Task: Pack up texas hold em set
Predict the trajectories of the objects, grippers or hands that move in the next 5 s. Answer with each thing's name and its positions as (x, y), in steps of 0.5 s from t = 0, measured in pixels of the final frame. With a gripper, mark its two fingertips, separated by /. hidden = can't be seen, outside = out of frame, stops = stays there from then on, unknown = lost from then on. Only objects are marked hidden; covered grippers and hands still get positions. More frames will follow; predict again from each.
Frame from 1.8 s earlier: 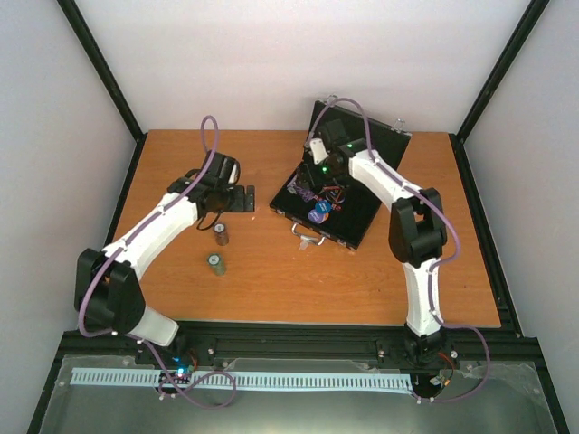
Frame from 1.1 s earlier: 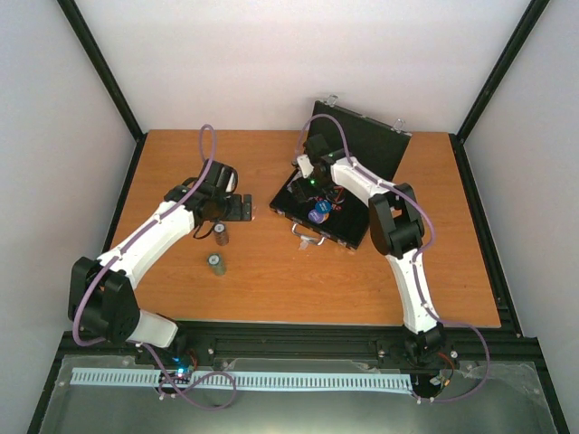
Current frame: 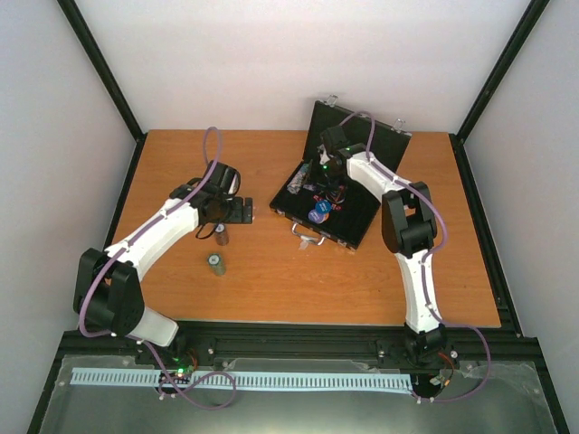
brown chip stack: (221, 234) (221, 234) (221, 234) (222, 234) (230, 232) (255, 212) (284, 200) (295, 200) (297, 199) stops
robot's left gripper: (217, 213)/(250, 213) (217, 213)/(249, 213) (215, 219)/(247, 220) (212, 229)/(240, 229) (225, 230)/(234, 230) (247, 209)/(258, 207) (282, 198)/(292, 196) (292, 196)/(302, 193) (290, 200)/(307, 195) (276, 182)/(305, 178) (243, 196)/(275, 195)
robot's right gripper: (303, 182)/(313, 187) (301, 182)/(316, 188) (304, 171)/(319, 177) (314, 184)/(330, 188) (329, 186)/(345, 190) (337, 195)/(354, 199) (343, 198)/(359, 202) (351, 197)/(367, 202) (352, 201)/(367, 206) (348, 200)/(365, 206) (311, 200)/(330, 202)

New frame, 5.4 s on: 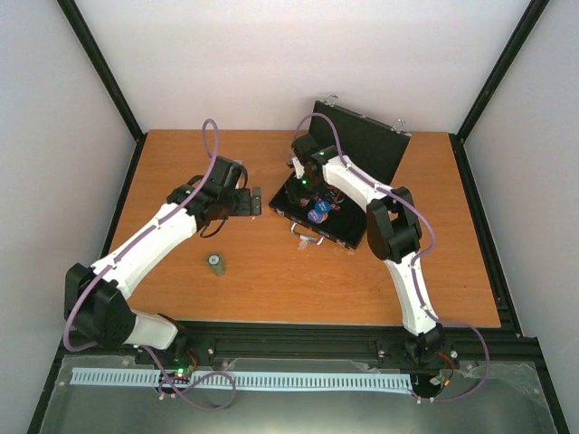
brown chip stack: (298, 195) hidden hidden (294, 199) (294, 199) (294, 199) (295, 198) (317, 197) (368, 205) stops
robot's left gripper: (225, 201)/(259, 200) (217, 203)/(251, 202) (215, 204)/(249, 203) (215, 207)/(249, 206) (216, 209)/(250, 208) stops
robot's right gripper: (290, 200)/(308, 195) (297, 203)/(310, 199) (296, 202)/(305, 199) (310, 179)/(319, 178) (287, 203)/(305, 195) (285, 203)/(300, 195) (287, 202)/(297, 196) (298, 174)/(311, 172) (361, 198)/(374, 202) (359, 204)/(370, 209) (356, 198)/(374, 207)

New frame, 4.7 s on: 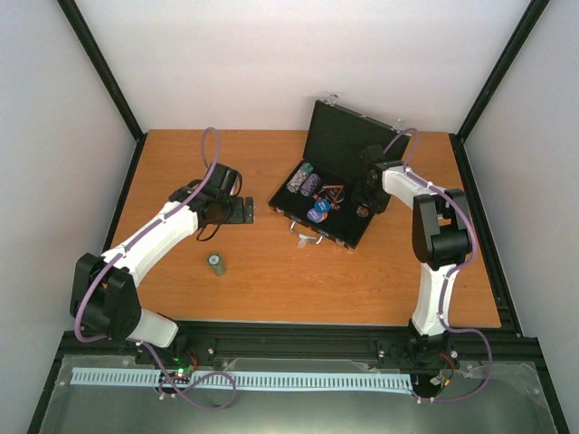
green chip stack: (216, 264) (216, 264) (216, 264) (216, 264) (219, 264) (223, 260) hidden hidden hidden (297, 203) (297, 203)
robot's left gripper: (217, 213)/(250, 212) (219, 214)/(251, 215) (209, 232)/(242, 232) (203, 261)/(231, 258) (217, 263)/(229, 262) (231, 230)/(244, 229) (273, 197)/(284, 196) (293, 194)/(304, 192) (294, 200)/(305, 198) (289, 205)/(316, 204) (258, 212)/(288, 214)
robot's right gripper: (358, 203)/(372, 209) (349, 192)/(371, 201) (299, 209)/(328, 206) (301, 214)/(330, 211) (306, 213)/(335, 209) (333, 199)/(363, 199) (351, 190)/(382, 192) (363, 184)/(393, 189) (362, 193)/(392, 198) (361, 193)/(391, 198) (341, 188)/(371, 188)

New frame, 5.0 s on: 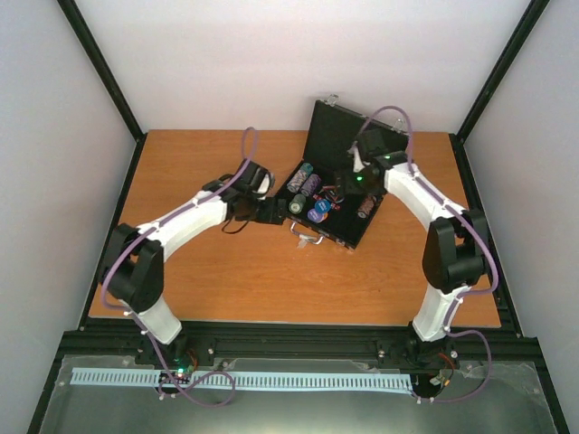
blue round button: (323, 206) (323, 206) (323, 206) (323, 206) (323, 206) (323, 206) (321, 207) (323, 216) stops
robot's left gripper: (255, 213)/(285, 216) (222, 235)/(253, 235) (222, 237)/(254, 237) (222, 239)/(253, 238) (223, 241)/(254, 241) (224, 242)/(255, 240) (225, 240)/(256, 238) (226, 241)/(257, 239) (227, 242)/(257, 240) (228, 237)/(259, 236) (228, 237)/(259, 236)
robot's right gripper: (337, 189)/(366, 189) (298, 205)/(325, 199) (293, 213)/(320, 203) (300, 204)/(328, 194) (302, 208)/(329, 199) (307, 195)/(332, 193) (303, 203)/(327, 202) (302, 212)/(326, 210) (305, 212)/(330, 209) (305, 217)/(330, 216) (303, 219)/(327, 218)

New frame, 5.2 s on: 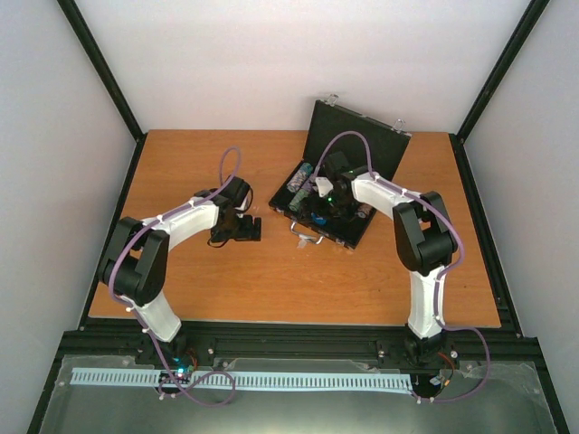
black poker case: (340, 175) (340, 175) (340, 175) (340, 176) (338, 176) (326, 202) stops
robot's left gripper: (228, 238)/(259, 236) (228, 238)/(259, 237) (228, 237)/(259, 237) (229, 234)/(259, 234) (229, 235)/(259, 236) (228, 234)/(259, 235) (228, 227)/(259, 227) (251, 216)/(277, 211) (272, 208)/(274, 207) (274, 208)/(274, 208) (272, 228)/(272, 228)
robot's right gripper: (298, 220)/(322, 219) (300, 213)/(326, 209) (325, 122)/(358, 121) (346, 115)/(377, 119) (343, 120)/(372, 123) (278, 203)/(307, 198) (295, 177)/(317, 175) (330, 185)/(331, 185) (333, 200)/(334, 200) stops

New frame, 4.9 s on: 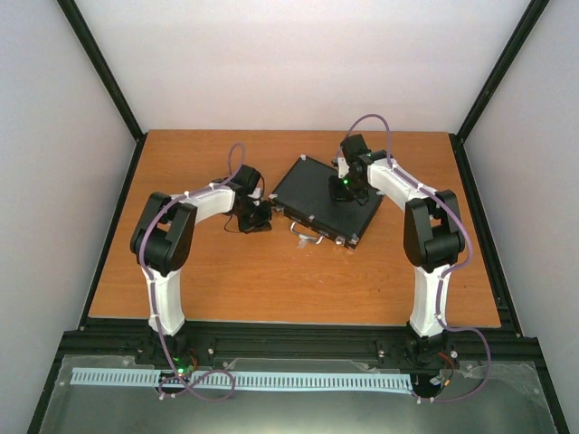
robot's left gripper: (271, 228)/(271, 228) (275, 216)/(275, 216) (281, 215)/(281, 215) (281, 220)/(281, 220) (280, 208)/(280, 208) (278, 220)/(278, 220) (277, 207)/(277, 207) (278, 214)/(278, 214) (276, 221)/(276, 221) (267, 218)/(267, 218) (271, 213)/(271, 213)

